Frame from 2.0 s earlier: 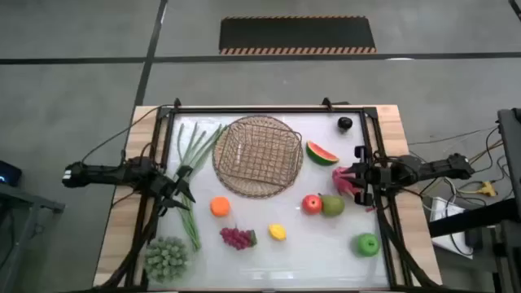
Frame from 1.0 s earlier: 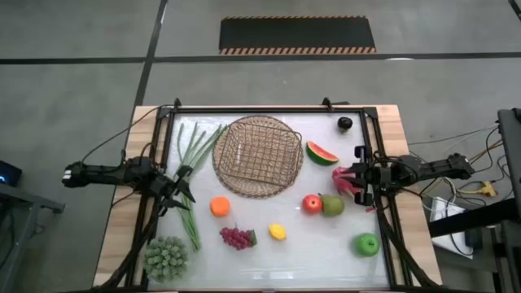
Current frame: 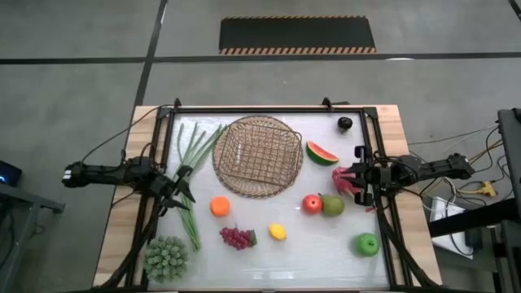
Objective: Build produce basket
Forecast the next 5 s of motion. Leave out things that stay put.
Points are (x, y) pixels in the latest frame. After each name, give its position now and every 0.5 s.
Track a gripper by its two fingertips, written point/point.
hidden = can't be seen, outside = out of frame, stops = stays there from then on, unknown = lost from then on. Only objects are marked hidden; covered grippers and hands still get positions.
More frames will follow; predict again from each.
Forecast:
robot's left gripper: (196, 205)/(192, 211) (196, 205)/(192, 211) (196, 205)/(192, 211) (196, 205)/(192, 211) (196, 205)/(192, 211) (178, 189)/(173, 196) (176, 175)/(173, 183) (183, 171)/(181, 179) (186, 162)/(186, 170) (182, 158)/(181, 167) (177, 157)/(177, 165)
robot's right gripper: (333, 180)/(332, 178) (333, 180)/(332, 178) (333, 180)/(333, 178) (333, 180)/(332, 178) (333, 180)/(332, 178) (332, 175)/(331, 173) (334, 172)/(333, 171) (331, 168)/(331, 166) (314, 176)/(314, 174) (315, 200)/(314, 199) (313, 208)/(313, 204)

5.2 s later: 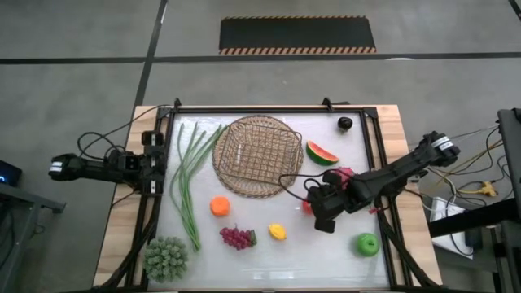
red apple: (312, 204) (312, 205) (312, 206) (298, 199) (274, 186) (262, 153) (258, 149) (253, 152) stops
robot's right gripper: (315, 209)/(317, 200) (315, 212)/(319, 194) (310, 214)/(314, 198) (306, 218)/(308, 205) (275, 191)/(276, 177) (259, 149)/(265, 139) (257, 156)/(263, 146) (249, 156)/(254, 146) (247, 157)/(254, 145) (250, 157)/(256, 144) (258, 196)/(259, 181)

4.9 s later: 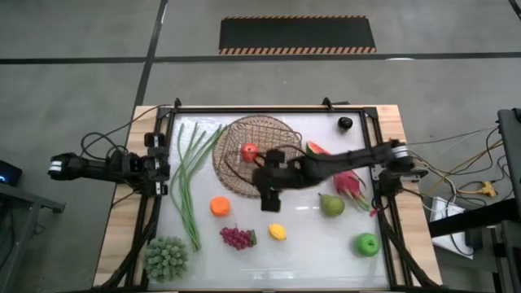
bunch of green onions: (189, 179) (189, 179) (189, 179) (189, 179) (189, 179) (189, 179) (189, 179) (189, 179) (189, 179) (188, 177) (193, 165)
robot's left gripper: (177, 158)/(177, 166) (201, 167)/(199, 175) (215, 168)/(212, 175) (238, 194)/(235, 201) (238, 216)/(238, 222) (201, 213)/(205, 216) (184, 210)/(193, 214) (180, 209)/(194, 214) (180, 209)/(192, 214) (188, 208)/(189, 208) (193, 187)/(194, 187)
robot's right gripper: (258, 189)/(260, 175) (256, 203)/(255, 190) (274, 198)/(272, 187) (290, 198)/(288, 187) stops

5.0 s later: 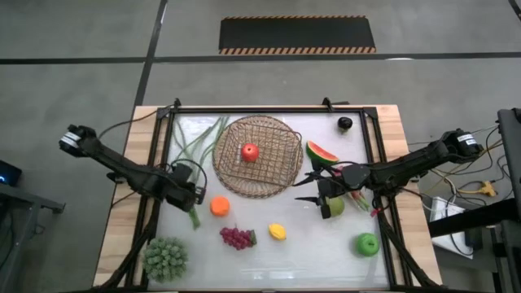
bunch of green onions: (193, 165) (199, 159) (217, 155) (228, 159) (231, 166) (233, 175) (232, 186) (232, 191) (230, 190) (234, 184) (236, 190)
robot's left gripper: (193, 187)/(194, 187) (201, 166)/(201, 167) (215, 158)/(215, 159) (221, 155)/(221, 156) (226, 164)/(226, 165) (228, 183)/(228, 184) (229, 194)/(229, 195) (233, 209)/(232, 210) (229, 204)/(228, 206) (233, 187)/(233, 189) (239, 184)/(239, 199)
robot's right gripper: (294, 198)/(292, 188) (291, 192)/(289, 178) (287, 183)/(287, 158) (269, 179)/(269, 151) (242, 174)/(242, 145) (237, 170)/(236, 143) (237, 183)/(231, 157) (236, 174)/(232, 152) (235, 173)/(234, 172) (237, 181)/(237, 181) (237, 189)/(237, 189)

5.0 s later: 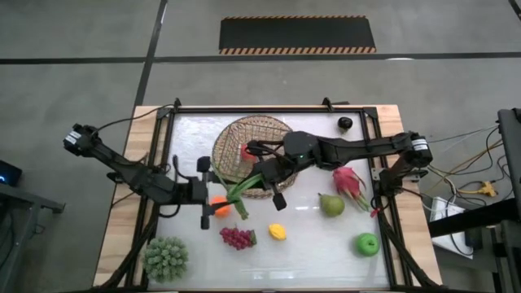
bunch of green onions: (236, 190) (239, 198) (235, 194) (226, 168) (212, 151) (210, 146) (215, 155) (217, 155) (223, 158) (240, 163) (252, 172)
robot's left gripper: (239, 184)/(239, 199) (245, 201)/(245, 203) (241, 205)/(241, 206) (224, 161)/(225, 163) (211, 143)/(212, 145) (205, 137)/(206, 138) (214, 146)/(215, 147) (216, 149)/(217, 150) (216, 151)/(220, 159) (207, 152)/(210, 164) (209, 152)/(212, 166)
robot's right gripper: (237, 189)/(237, 189) (241, 191)/(237, 182) (268, 182)/(263, 159) (280, 164)/(279, 140) (270, 164)/(270, 141) (246, 180)/(245, 157) (231, 174)/(232, 153) (231, 169)/(232, 159) (241, 173)/(241, 172) (265, 168)/(265, 167) (277, 159)/(277, 158)

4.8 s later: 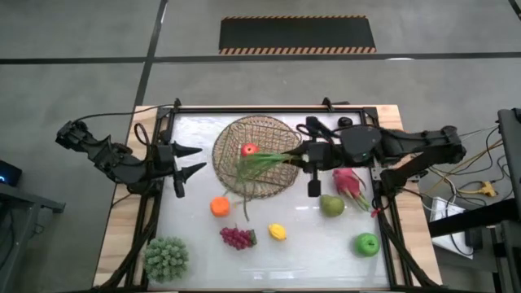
bunch of green onions: (254, 168) (248, 177) (249, 175) (249, 174) (246, 175) (243, 177) (243, 172) (241, 164) (236, 168) stops
robot's left gripper: (203, 151)/(206, 163) (222, 158)/(225, 174) (251, 154)/(256, 176) (260, 159)/(263, 171) (259, 174)/(259, 174) (251, 175)/(251, 175) (252, 172)/(252, 172) (237, 160)/(237, 160) (239, 165)/(239, 165) (243, 168)/(243, 168) (246, 167)/(246, 167)
robot's right gripper: (278, 158)/(278, 157) (270, 162)/(270, 161) (267, 163)/(267, 162) (269, 160)/(269, 159) (274, 155)/(274, 154) (258, 169)/(258, 168) (251, 184)/(251, 164) (276, 175)/(277, 149) (252, 187)/(252, 160) (232, 189)/(231, 165) (227, 188)/(226, 180)

